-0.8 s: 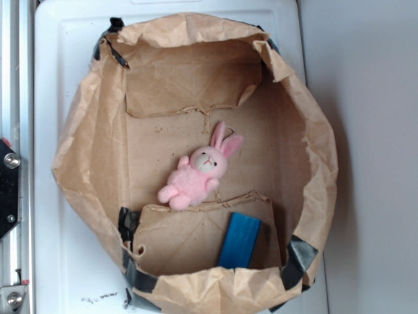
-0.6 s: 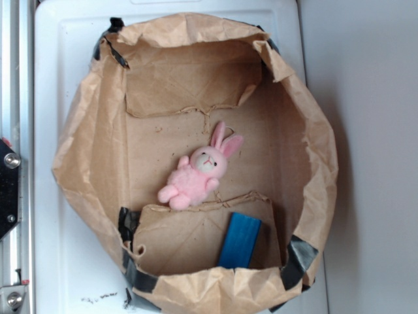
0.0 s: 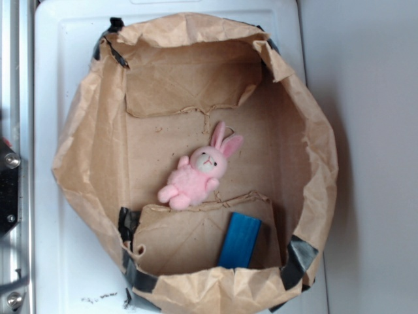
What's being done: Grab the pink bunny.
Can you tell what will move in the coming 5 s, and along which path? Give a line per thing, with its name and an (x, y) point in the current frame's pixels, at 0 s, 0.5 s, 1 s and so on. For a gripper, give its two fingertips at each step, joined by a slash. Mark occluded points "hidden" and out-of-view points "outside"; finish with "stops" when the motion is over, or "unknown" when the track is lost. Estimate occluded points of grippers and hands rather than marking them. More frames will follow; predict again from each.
black robot gripper: outside (121, 118)/(125, 186) (162, 118)/(169, 183) (183, 119)/(191, 183) (183, 124)/(201, 175) (181, 137)/(201, 186) (181, 145)/(202, 192) (182, 144)/(206, 188) (183, 143)/(209, 185) stops

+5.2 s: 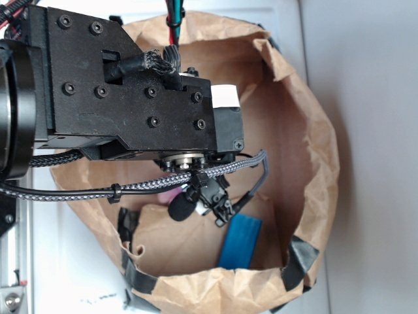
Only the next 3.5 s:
pink plush bunny: (198, 171) (200, 173) (203, 174) (208, 175) (203, 171) (180, 153) (131, 131) (149, 128)
black robot gripper: (182, 144)/(208, 184) (185, 147)/(213, 181) (192, 152)/(218, 181) (201, 158)/(221, 183) (199, 155)/(218, 180) (179, 133)/(196, 160) (140, 113)/(153, 144) (165, 108)/(175, 144)

